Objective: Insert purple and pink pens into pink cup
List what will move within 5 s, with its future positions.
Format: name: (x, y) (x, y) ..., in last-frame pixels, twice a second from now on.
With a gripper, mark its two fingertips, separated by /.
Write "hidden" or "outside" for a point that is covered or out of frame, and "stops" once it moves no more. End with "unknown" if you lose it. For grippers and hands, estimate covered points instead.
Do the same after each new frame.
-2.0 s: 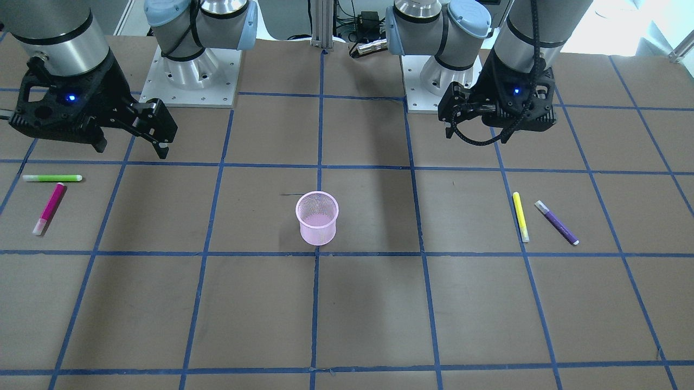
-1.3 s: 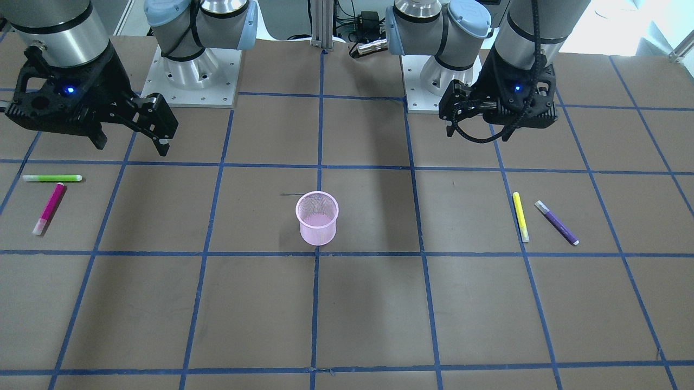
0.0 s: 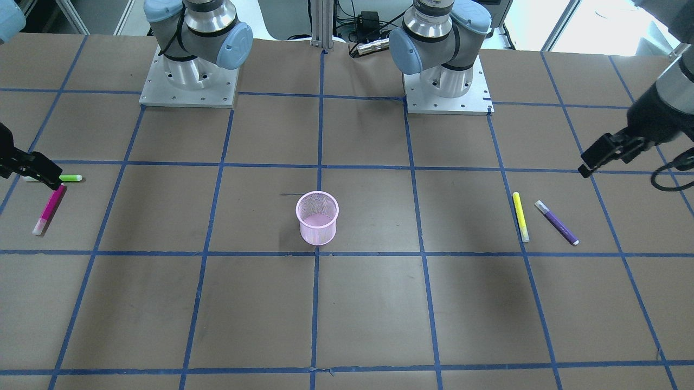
pink pen: (50, 209) (50, 209) (50, 209) (49, 209) (46, 210) (42, 211) (45, 215) (50, 222) (159, 204) (268, 186) (319, 181)
purple pen: (556, 222) (556, 222) (556, 222) (556, 222) (556, 222) (556, 222) (556, 222) (555, 222) (571, 217) (587, 212) (587, 211)
robot's left gripper: (619, 162)/(581, 175) (635, 187)/(608, 205) (612, 219)/(588, 236) (594, 231)/(572, 250) (584, 234)/(563, 250) (577, 235)/(559, 248) (572, 237)/(561, 244) (574, 237)/(570, 241) (606, 229)/(601, 233) (616, 229)/(610, 232) (606, 227)/(599, 230)
robot's right gripper: (58, 185)/(13, 174) (63, 184)/(22, 178) (71, 184)/(32, 181) (69, 191)/(34, 188) (66, 191)/(43, 189) (58, 191)/(50, 190) (41, 196)/(34, 195) (92, 202)/(84, 201) (211, 189)/(204, 186) (312, 165)/(307, 161) (342, 163)/(338, 158)

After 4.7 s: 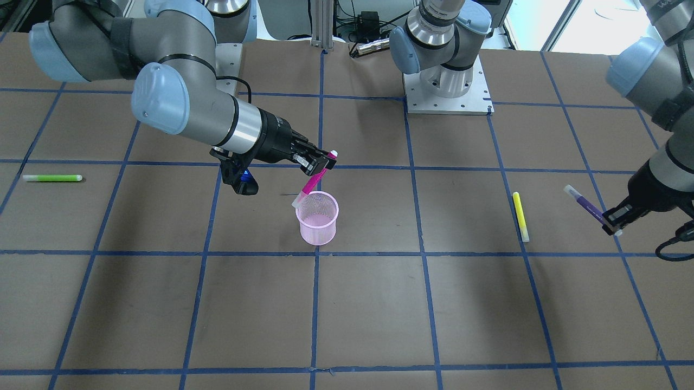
pink pen: (314, 179) (322, 183) (329, 188) (329, 196) (324, 206) (320, 215) stops
purple pen: (593, 210) (583, 212) (573, 214) (563, 217) (555, 221) (535, 224) (456, 220) (377, 216) (348, 214) (337, 214) (326, 213)
robot's left gripper: (613, 228)/(606, 232) (602, 227)/(595, 230) (590, 232)/(583, 236) (587, 232)/(580, 235) (588, 233)/(581, 237) (560, 247)/(552, 251) (473, 257)/(465, 261) (385, 238)/(377, 241) (357, 230)/(350, 234) (349, 231)/(342, 235) (341, 229)/(334, 233)
robot's right gripper: (331, 164)/(326, 159) (344, 163)/(341, 158) (349, 173)/(345, 167) (346, 183)/(342, 177) (327, 206)/(317, 190) (263, 235)/(236, 207) (189, 212)/(143, 192) (176, 194)/(123, 182) (171, 192)/(116, 185) (171, 188)/(114, 184) (172, 177)/(115, 174)

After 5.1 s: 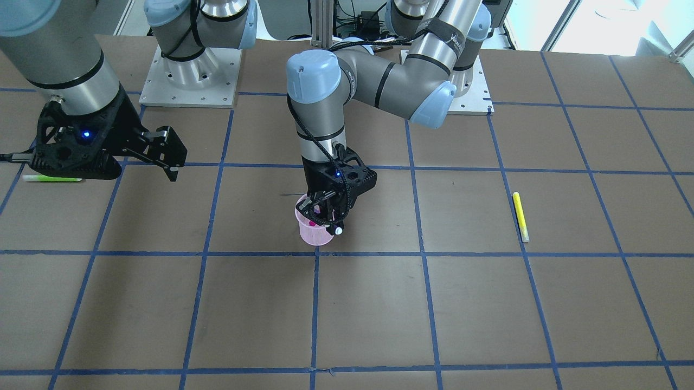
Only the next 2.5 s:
robot's left gripper: (339, 229)/(332, 232) (341, 221)/(319, 233) (358, 218)/(316, 233) (412, 227)/(366, 234) (484, 198)/(438, 201) (504, 155)/(456, 155)

